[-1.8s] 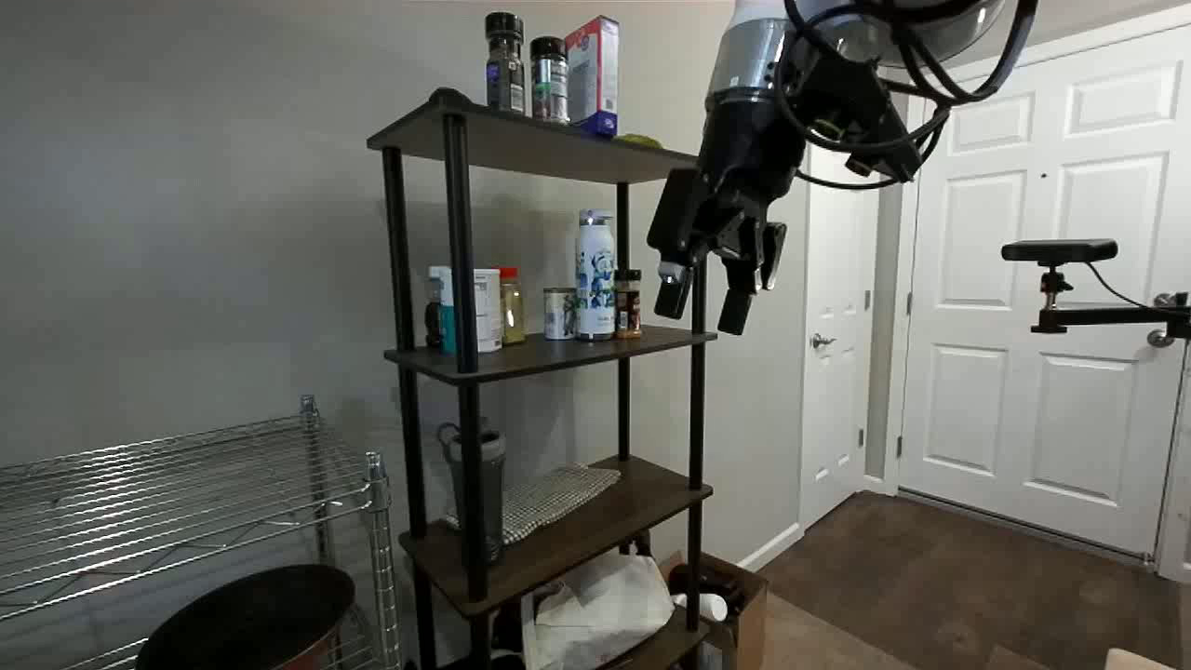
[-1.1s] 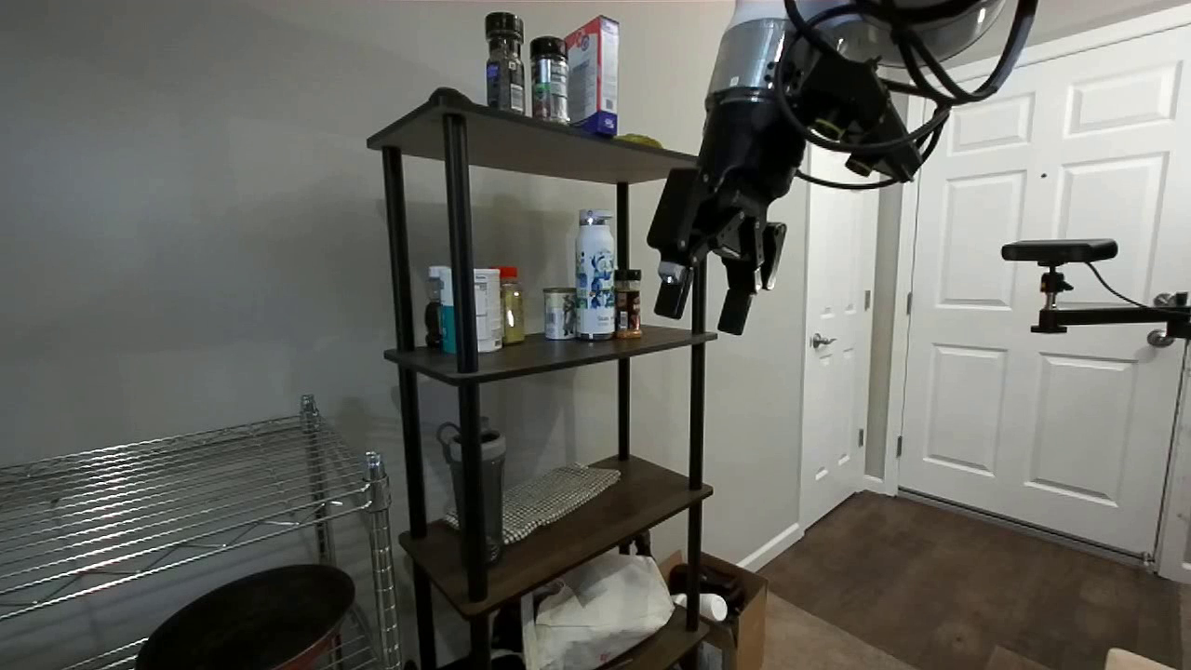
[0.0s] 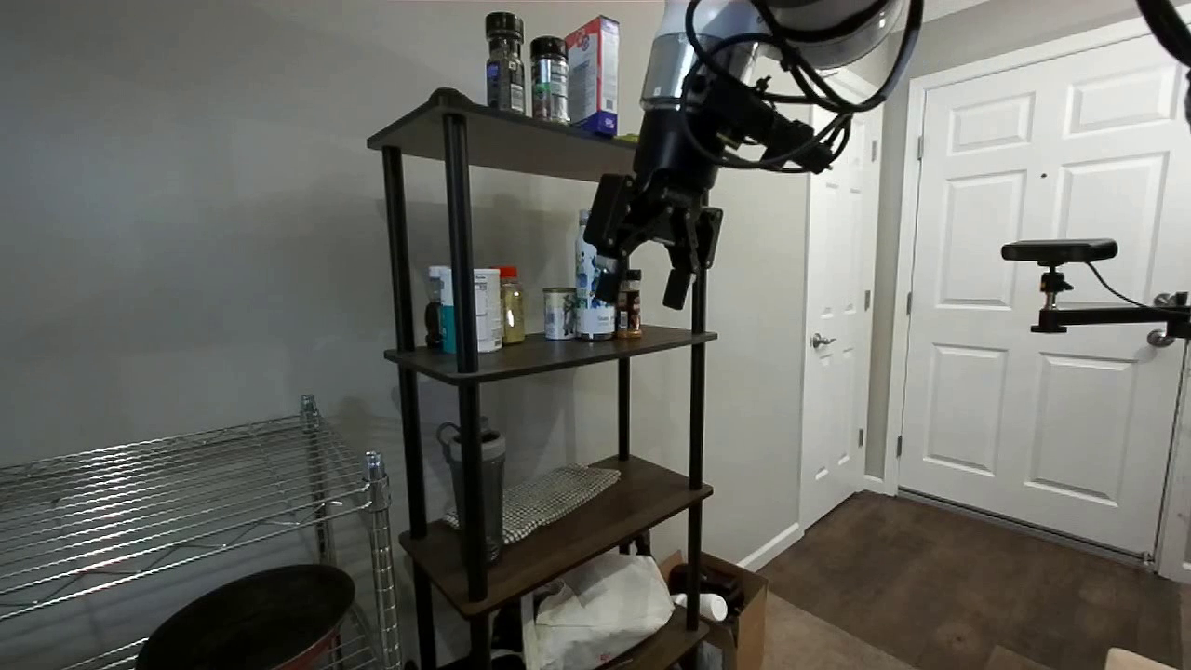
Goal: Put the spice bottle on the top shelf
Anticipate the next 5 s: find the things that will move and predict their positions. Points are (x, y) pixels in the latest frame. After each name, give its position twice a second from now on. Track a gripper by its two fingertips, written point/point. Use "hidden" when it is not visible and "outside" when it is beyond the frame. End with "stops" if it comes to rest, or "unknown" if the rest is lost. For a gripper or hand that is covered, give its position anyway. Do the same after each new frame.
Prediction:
gripper: (671, 308)/(609, 303) (646, 285)/(582, 278) (646, 261)/(582, 251) (654, 252)/(589, 245) (654, 252)/(590, 244) (651, 253)/(588, 246) (638, 263)/(580, 263) (612, 249)/(561, 254) (594, 250)/(546, 257) (577, 268)/(531, 275) (561, 277)/(516, 283)

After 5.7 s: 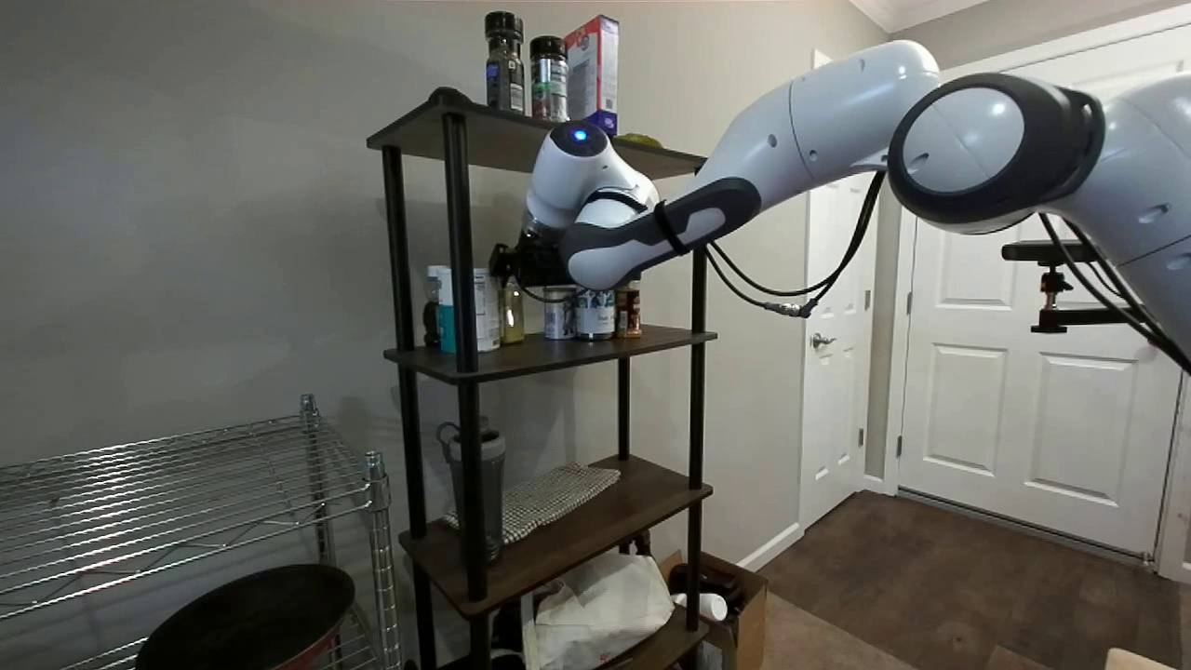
gripper: (551, 281)/(506, 283) (545, 290)/(501, 290) (546, 297)/(502, 298) (546, 298)/(502, 299) (538, 296)/(497, 301) (538, 300)/(500, 304) (532, 300)/(495, 301) (527, 303)/(490, 303) (515, 308)/(490, 307) (517, 307)/(492, 307) (528, 306)/(504, 307)

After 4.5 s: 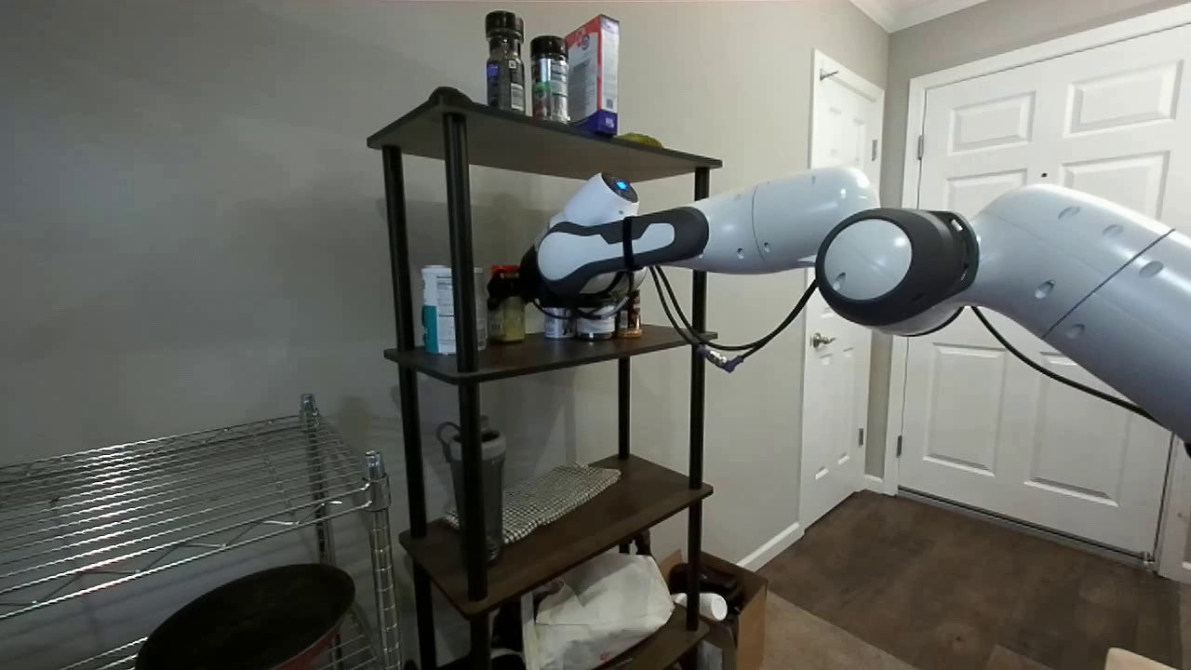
red-capped spice bottle: (506, 303) (517, 303) (515, 303) (529, 301) (536, 300) (546, 301) (559, 303) (583, 302) (606, 288) (622, 283) (620, 286)
gripper: (517, 307)/(493, 307) (528, 306)/(504, 307) (526, 306)/(502, 307) (542, 302)/(517, 302) (543, 304)/(518, 303) (556, 307)/(531, 306) (569, 307)/(543, 305) (592, 309)/(567, 308) (614, 292)/(589, 289) (634, 286)/(610, 283) (628, 290)/(604, 287)

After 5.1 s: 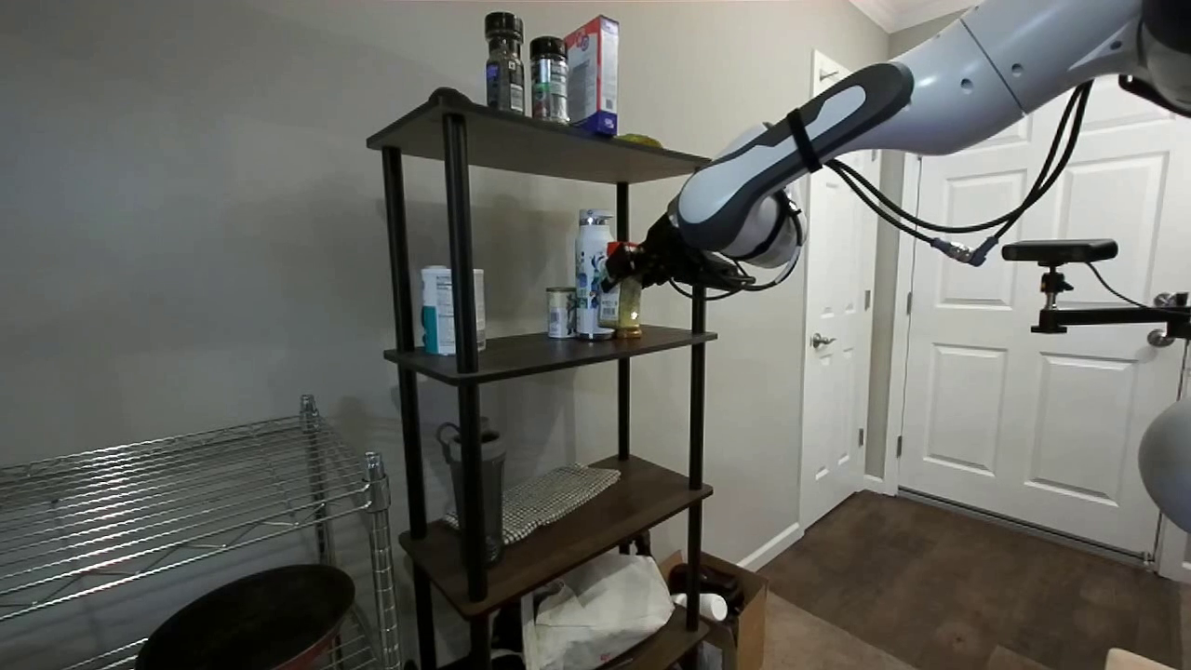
red-capped spice bottle: (620, 287) (622, 287) (629, 294) (666, 299) (693, 288) (726, 264) (749, 235) (768, 205) (777, 178) (786, 155) (787, 128)
gripper: (629, 291)/(605, 288) (630, 292)/(605, 288) (637, 300)/(612, 297) (676, 307)/(653, 305) (702, 291)/(679, 293) (732, 265)/(711, 269) (765, 238)/(746, 239) (781, 209)/(760, 203) (786, 187)/(764, 179) (795, 154)/(772, 149) (795, 154)/(772, 152)

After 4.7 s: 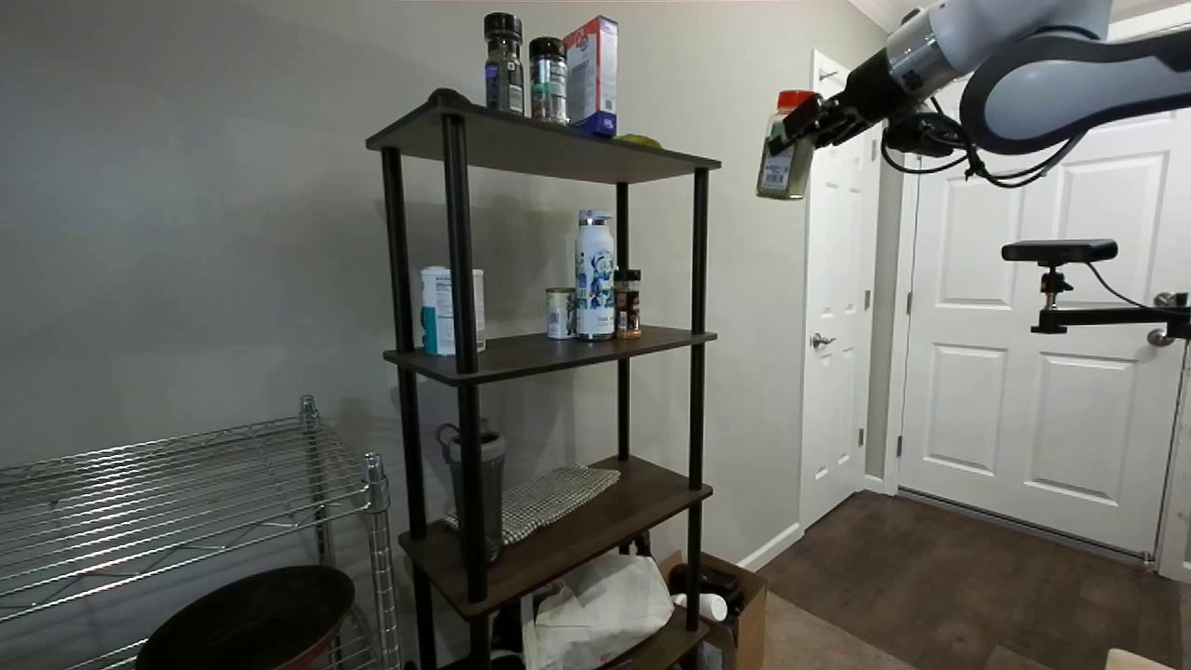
red-capped spice bottle: (789, 147) (786, 119) (782, 91) (755, 72) (725, 61) (707, 63) (691, 70) (675, 77) (669, 76) stops
gripper: (796, 154)/(773, 151) (796, 149)/(772, 147) (795, 107)/(771, 101) (765, 85)/(741, 76) (735, 72)/(709, 61) (706, 89)/(679, 80) (687, 91)/(659, 84) (686, 87)/(658, 78) stops

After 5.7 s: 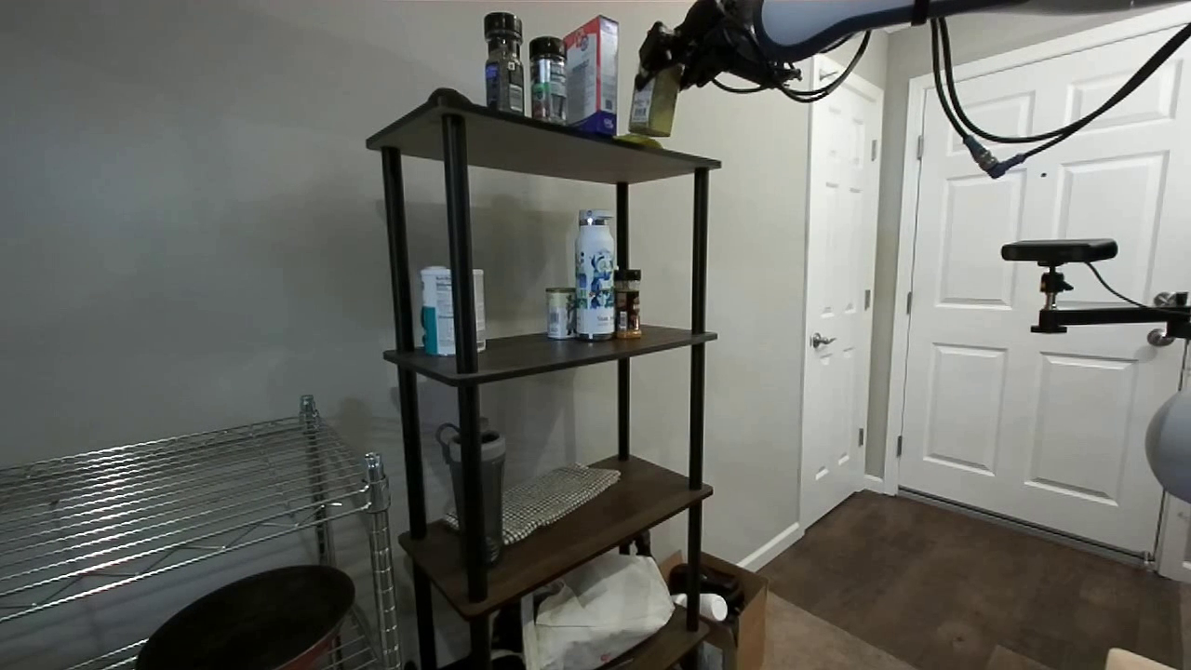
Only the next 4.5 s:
red-capped spice bottle: (655, 86) (653, 84) (648, 84) (641, 87) (634, 93) (632, 96) (638, 99) stops
gripper: (668, 94)/(640, 85) (667, 96)/(639, 87) (661, 94)/(632, 86) (653, 99)/(625, 91) (644, 104)/(616, 97) (642, 105)/(613, 100) (651, 111)/(622, 106) (649, 114)/(621, 109) (651, 116)/(623, 111) (663, 117)/(626, 110)

